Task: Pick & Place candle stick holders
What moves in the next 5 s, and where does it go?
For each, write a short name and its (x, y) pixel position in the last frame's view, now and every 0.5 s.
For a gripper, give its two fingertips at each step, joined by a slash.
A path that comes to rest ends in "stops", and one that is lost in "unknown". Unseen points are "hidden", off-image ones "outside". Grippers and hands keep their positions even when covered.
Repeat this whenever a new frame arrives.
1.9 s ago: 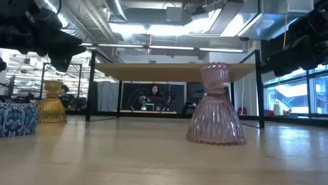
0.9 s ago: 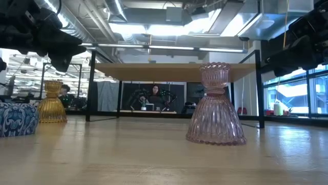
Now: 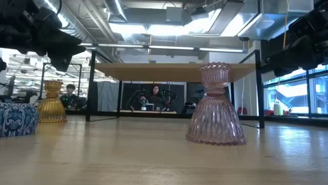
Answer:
wooden shelf with black metal frame: (175, 79) (175, 79) (175, 79) (175, 79) (175, 79) (174, 80) (173, 81) (173, 81) (172, 81) (170, 82) (169, 82)
robot's left gripper: (84, 49)/(80, 44) (87, 38)/(83, 32) outside outside outside outside outside outside (129, 41)/(127, 39) (122, 67)/(123, 67) (137, 32)/(136, 31)
robot's right gripper: (266, 61)/(265, 61) (262, 51)/(262, 51) (264, 9)/(264, 9) outside outside (230, 59)/(230, 59) (213, 73)/(213, 73) (201, 50)/(201, 50) (207, 43)/(207, 43) (216, 40)/(216, 40) (216, 40)/(216, 40)

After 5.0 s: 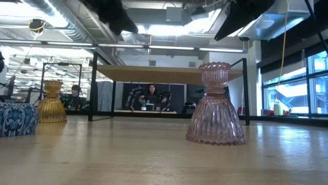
robot's left gripper: (137, 32)/(136, 31) (118, 66)/(118, 66) (136, 51)/(135, 51) outside outside outside outside outside outside outside outside
robot's right gripper: (216, 40)/(216, 40) (218, 41)/(218, 42) (218, 41)/(218, 42) (226, 19)/(226, 19) (236, 28)/(236, 28) (249, 17)/(248, 18) outside (316, 46)/(310, 59) outside/(326, 20) outside outside

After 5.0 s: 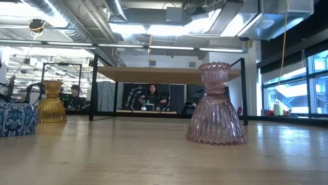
round wooden candle holder: hidden hidden hidden hidden hidden hidden hidden (326, 132) (324, 127) (324, 125) (320, 98)
robot's right gripper: outside outside outside outside outside outside outside outside/(305, 156) outside/(307, 160) outside/(308, 159) outside/(303, 128)

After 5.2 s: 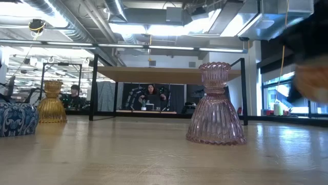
round wooden candle holder: (318, 80) (251, 50) (184, 20) (180, 34) (176, 48) (171, 56) (169, 64) (168, 67) stops
robot's right gripper: outside/(286, 99) (213, 36)/(211, 33) (169, 35)/(176, 29) (161, 46)/(164, 42) (165, 53)/(168, 59) (154, 59)/(158, 64) (159, 70)/(163, 75) (157, 71)/(162, 75) (154, 68)/(158, 73) stops

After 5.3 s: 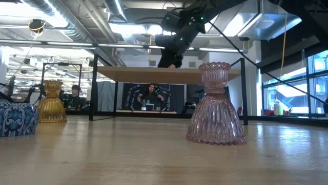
robot's right gripper: (157, 73)/(160, 77) (155, 74)/(159, 78) (145, 53)/(151, 57) outside/(136, 8) outside outside/(251, 16) (277, 0)/(251, 43) outside/(242, 41) outside/(240, 36) (235, 6)/(228, 35) (230, 10)/(225, 37)

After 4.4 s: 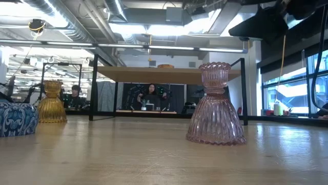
robot's right gripper: (239, 4)/(229, 34) (230, 10)/(225, 37) (227, 10)/(222, 43) (200, 22)/(203, 45) (195, 30)/(197, 51) (252, 35)/(228, 63) (250, 90)/(227, 105) (219, 93)/(209, 102) (213, 89)/(203, 103) (209, 91)/(200, 105) (201, 97)/(193, 108)

